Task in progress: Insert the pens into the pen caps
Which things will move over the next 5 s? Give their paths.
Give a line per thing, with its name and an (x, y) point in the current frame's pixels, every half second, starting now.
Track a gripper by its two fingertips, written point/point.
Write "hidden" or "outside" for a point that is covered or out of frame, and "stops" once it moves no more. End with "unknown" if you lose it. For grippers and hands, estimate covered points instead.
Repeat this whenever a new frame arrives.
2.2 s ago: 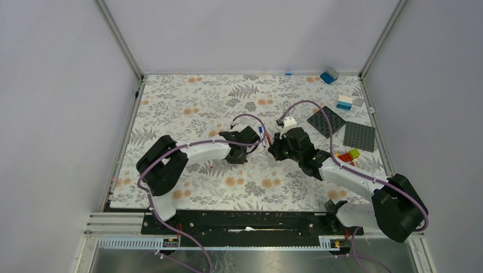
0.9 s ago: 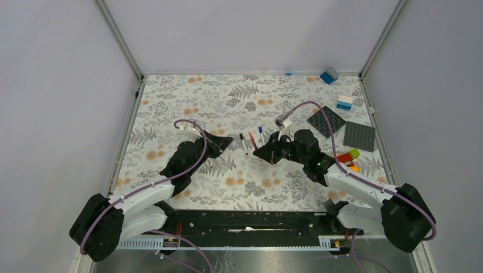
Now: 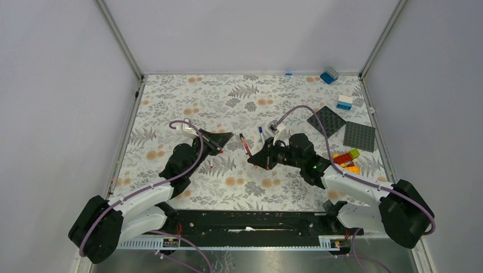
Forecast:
red pen: (248, 151) (247, 156) (245, 157) (243, 157) (243, 158) (242, 159) (242, 159) (240, 156) stops

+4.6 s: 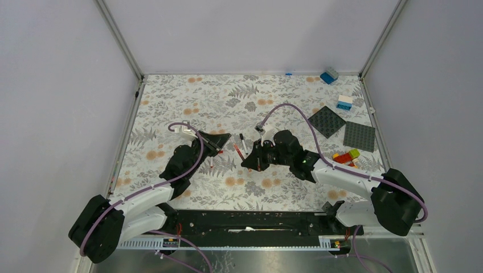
red pen: (241, 156) (241, 154) (240, 153) (237, 149) (233, 145) (228, 142) (229, 140) (231, 139) (231, 136) (234, 133) (237, 141)
robot's left gripper: (229, 134)/(229, 134) (230, 135)/(230, 134) (230, 135)/(230, 135) (229, 133)/(229, 133) (224, 132)/(225, 131) (220, 128)/(221, 127) (217, 124)/(217, 123) (222, 125)/(222, 124) (226, 131)/(226, 131) (230, 138)/(232, 137) (217, 136)/(226, 135)
robot's right gripper: (242, 164)/(242, 164) (242, 163)/(242, 163) (241, 160)/(241, 160) (239, 157)/(239, 157) (236, 153)/(236, 153) (229, 151)/(229, 151) (225, 148)/(225, 148) (233, 145)/(233, 145) (235, 144)/(235, 144) (234, 138)/(234, 138) (238, 149)/(238, 149)

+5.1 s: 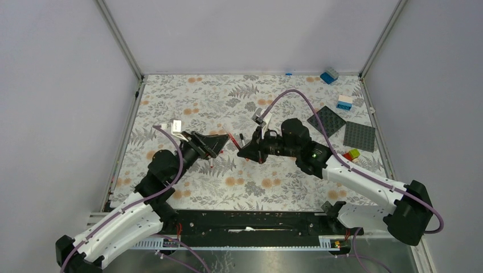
red pen: (238, 145) (239, 152) (239, 152) (238, 151) (237, 147) (236, 146) (241, 144) hidden (278, 146) stops
robot's left gripper: (219, 135)/(228, 135) (228, 135)/(234, 135) (230, 134)/(233, 134) (232, 134)/(233, 134) (229, 132)/(230, 132) (228, 133)/(229, 132) (225, 138)/(230, 135) (206, 143)/(222, 136) (193, 153)/(211, 146) stops
robot's right gripper: (238, 152)/(238, 152) (238, 156)/(238, 156) (238, 158)/(238, 158) (239, 156)/(239, 156) (239, 151)/(239, 151) (239, 150)/(239, 150) (243, 148)/(243, 148) (262, 146)/(262, 146) (279, 150)/(279, 150) (279, 152)/(281, 152) (275, 150)/(283, 152)

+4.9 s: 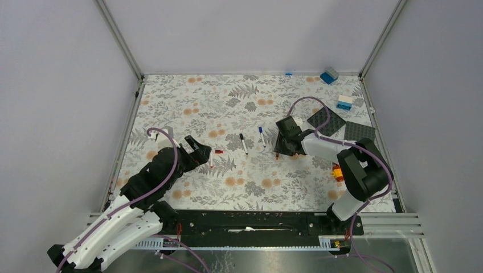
white marker with red tip: (211, 158) (211, 158) (211, 158) (211, 158) (211, 158) (211, 158) (212, 156) (214, 152) (221, 152) (228, 152) (228, 150)
robot's left gripper: (191, 155)/(209, 147) (189, 154)/(208, 147) (198, 158)/(213, 156) (205, 157)/(214, 155) (207, 157)/(213, 156) (210, 155)/(213, 155) (210, 154)/(211, 154) (213, 146)/(214, 146) (223, 144)/(223, 144) stops
robot's right gripper: (277, 150)/(282, 152) (257, 142)/(270, 139) (262, 150)/(275, 148) (266, 150)/(279, 148) (265, 151)/(279, 149) (266, 151)/(279, 149) (266, 151)/(279, 149) (258, 147)/(269, 146) (240, 150)/(247, 148) (231, 152)/(236, 150) (225, 152)/(229, 150)

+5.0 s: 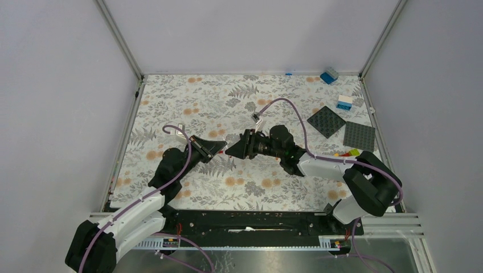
white marker with red tip: (228, 150) (227, 150) (227, 151) hidden (278, 144) stops
robot's left gripper: (225, 142)/(225, 142) (225, 142)/(225, 142) (224, 145)/(224, 144) (214, 153)/(220, 147) (215, 158)/(224, 152) (217, 155)/(225, 149) (215, 151)/(223, 147) stops
robot's right gripper: (225, 152)/(229, 151) (224, 153)/(226, 152) (225, 155)/(226, 155) (249, 147)/(251, 146) (275, 148)/(276, 147) stops

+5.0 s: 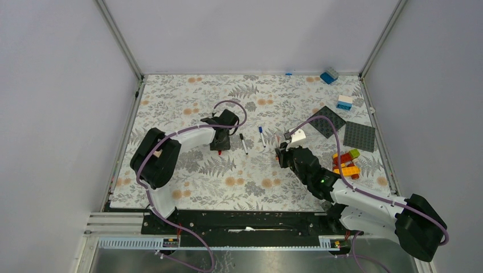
white marker with red tip: (278, 144) (278, 144) (278, 144) (278, 144) (278, 144) (277, 144) (268, 145) (253, 148) (245, 150) (242, 150) (239, 151)
red pen cap: (220, 152) (220, 152) (220, 152) (220, 152) (216, 156) (222, 154) hidden (229, 139) stops
robot's left gripper: (217, 149)/(223, 149) (216, 149)/(223, 149) (217, 149)/(223, 149) (219, 149)/(221, 149) (215, 153)/(218, 153) (223, 147)/(225, 147) (218, 137)/(220, 137) (228, 134)/(229, 134) stops
robot's right gripper: (276, 149)/(278, 148) (276, 149)/(278, 148) (276, 149)/(278, 148) (276, 149)/(278, 148) (277, 148)/(279, 147) (277, 147)/(279, 147) (269, 148)/(271, 147) (252, 154)/(253, 153) (242, 159)/(243, 158) (238, 159)/(239, 158) (238, 159)/(238, 158)

